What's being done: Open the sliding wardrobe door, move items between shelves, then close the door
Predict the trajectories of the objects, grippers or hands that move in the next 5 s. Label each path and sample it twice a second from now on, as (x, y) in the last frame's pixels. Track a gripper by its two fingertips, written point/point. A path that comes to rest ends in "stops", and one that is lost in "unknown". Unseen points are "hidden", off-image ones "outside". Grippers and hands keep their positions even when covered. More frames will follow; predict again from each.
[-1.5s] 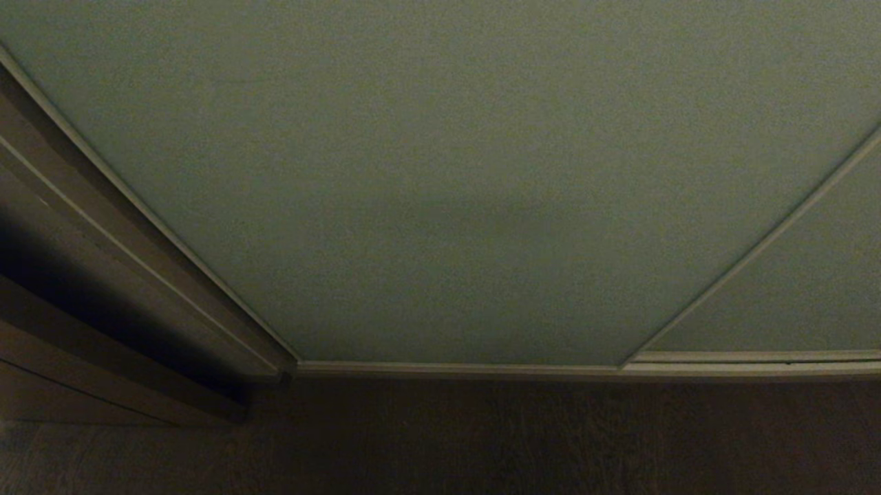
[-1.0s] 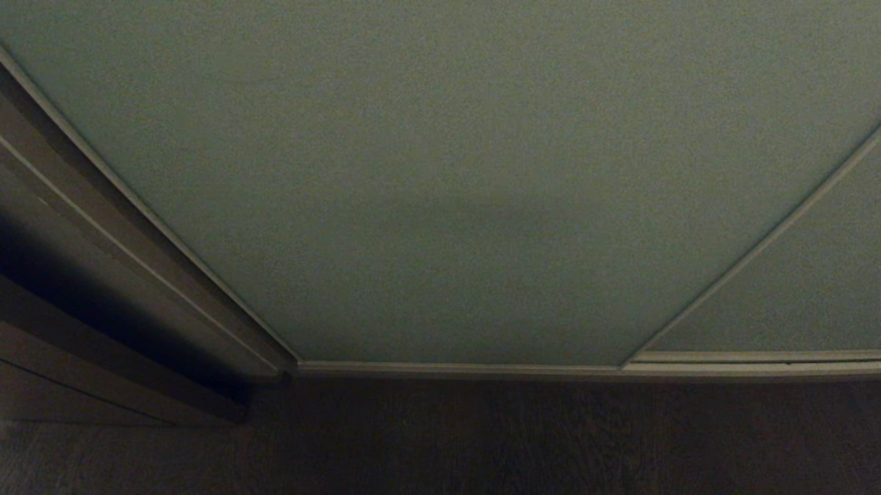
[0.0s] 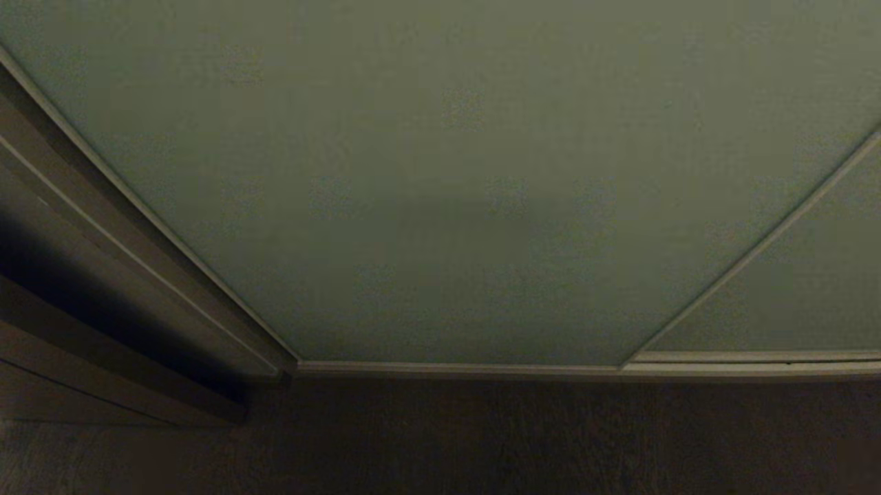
pale green sliding wardrobe door: (454, 159) (454, 159) (454, 159) (454, 159) (454, 159) (454, 159) (459, 160) (468, 160) (477, 161) (505, 162) (541, 165)
robot's left gripper: outside outside outside outside outside outside outside outside (2, 25)/(3, 24) outside outside

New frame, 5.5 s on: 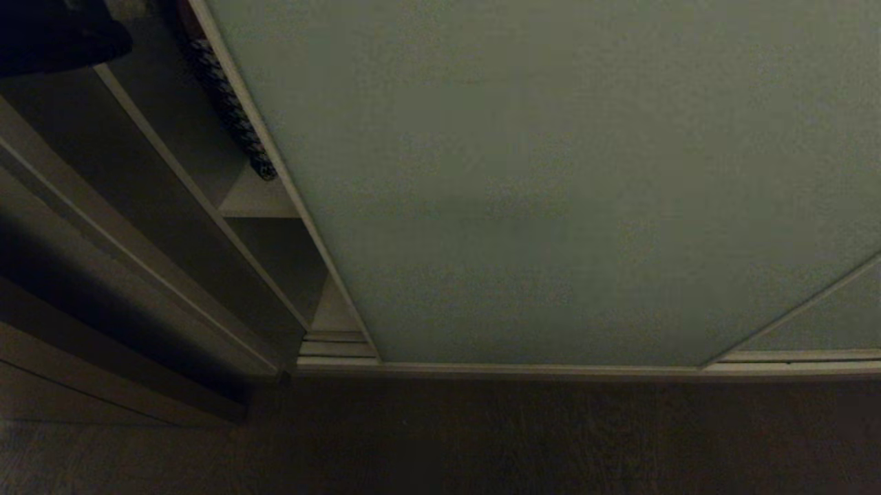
pale green sliding wardrobe door: (566, 166) (585, 168) (619, 173) (660, 178) (697, 185) (725, 193) (751, 202) (770, 216) (778, 234) (781, 247) (784, 254)
robot's left gripper: (145, 24)/(146, 24) (237, 22)/(239, 21) (311, 14)/(312, 14) (327, 16)/(328, 15) (238, 93)/(239, 93) (105, 262)/(107, 262) (40, 485)/(42, 485) outside outside outside outside

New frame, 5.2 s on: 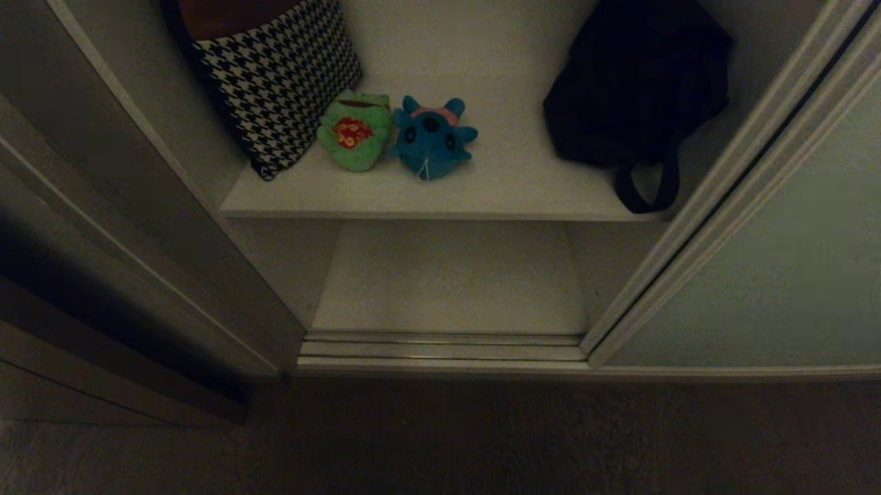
green frog plush toy: (355, 131) (356, 130) (356, 129) (357, 128) (357, 126) (357, 123) (351, 112) (344, 101) (324, 152) (285, 296) (245, 440)
robot's left gripper: outside (231, 116)/(232, 116) (287, 140)/(321, 138) (301, 155)/(345, 148) (313, 149)/(359, 139) (323, 148)/(357, 141) (340, 129)/(342, 129) (323, 95)/(324, 95) (313, 93)/(314, 92) (232, 213)/(233, 212) (206, 429)/(208, 429)

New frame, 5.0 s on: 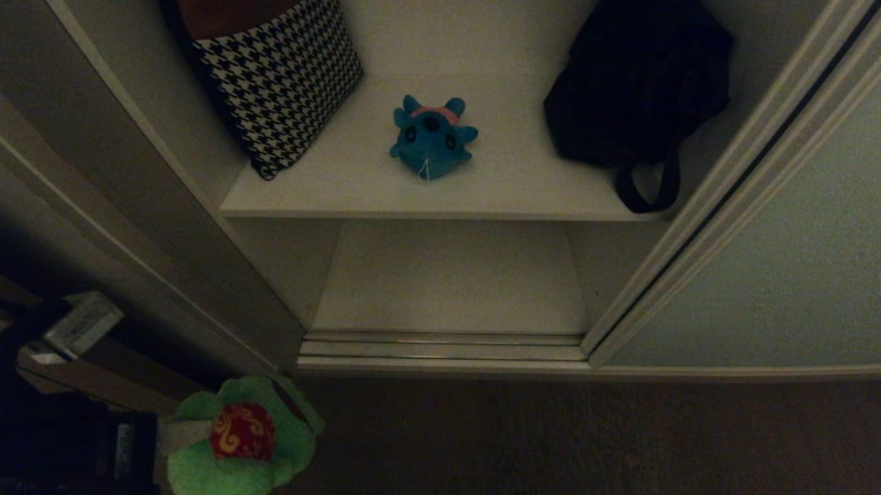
green frog plush toy: (245, 440) (290, 423) (336, 388) (366, 354) (376, 336) (385, 323) (383, 305) (377, 297) (373, 294) (369, 290) (369, 281)
robot's left gripper: (206, 429)/(208, 429) (276, 430)/(278, 430) (329, 384)/(331, 384) (350, 346)/(351, 346) (361, 333)/(362, 333) (370, 319)/(371, 319) (369, 302)/(370, 302) (364, 295)/(365, 295) (355, 280)/(356, 280) (358, 296)/(359, 296) (358, 286)/(359, 286)

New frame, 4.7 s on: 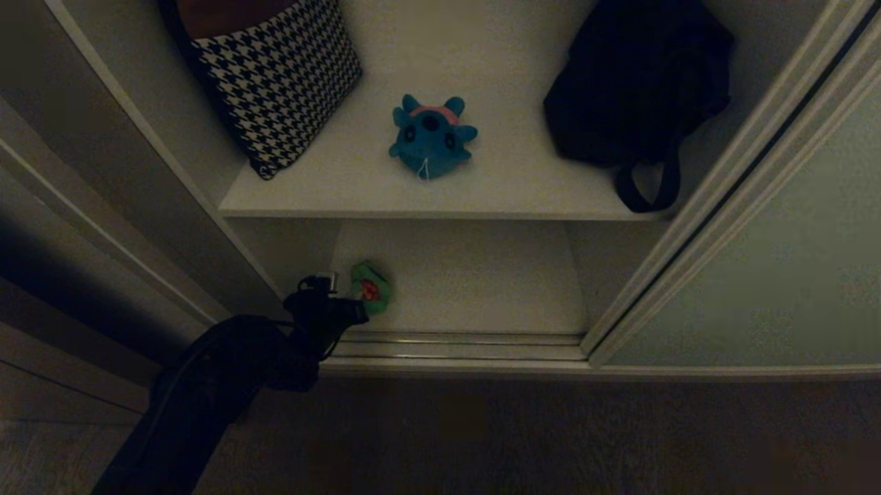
green frog plush toy: (369, 287) (367, 284) (361, 305) stops
robot's left gripper: (358, 293)/(359, 293) (357, 281)/(358, 281) (347, 284)/(371, 283) (337, 288)/(370, 287) (340, 312)/(353, 312) (320, 356)/(321, 356) (255, 364)/(256, 364) (174, 239)/(175, 239) (318, 127)/(318, 127) (391, 152)/(422, 139) (393, 153)/(439, 137)

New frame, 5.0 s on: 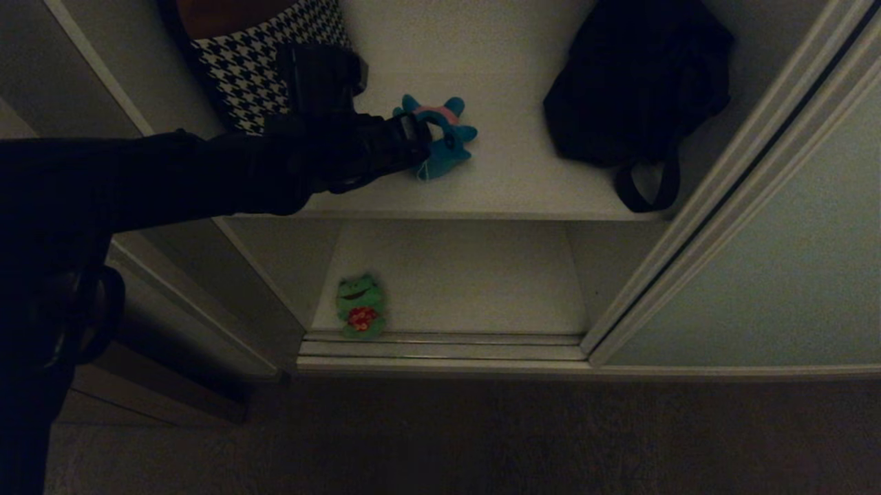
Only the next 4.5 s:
pale green sliding wardrobe door: (785, 256) (785, 256) (785, 256) (785, 256) (785, 256) (785, 256) (785, 256) (785, 256) (787, 283) (787, 283)
robot's left gripper: (393, 153)/(439, 137) (398, 153)/(449, 144) (408, 165)/(443, 160) (422, 157)/(422, 157) (411, 139)/(412, 139) (395, 146)/(426, 141) (406, 144)/(455, 138) (402, 145)/(460, 140) (399, 146)/(459, 141) (407, 164)/(464, 161)

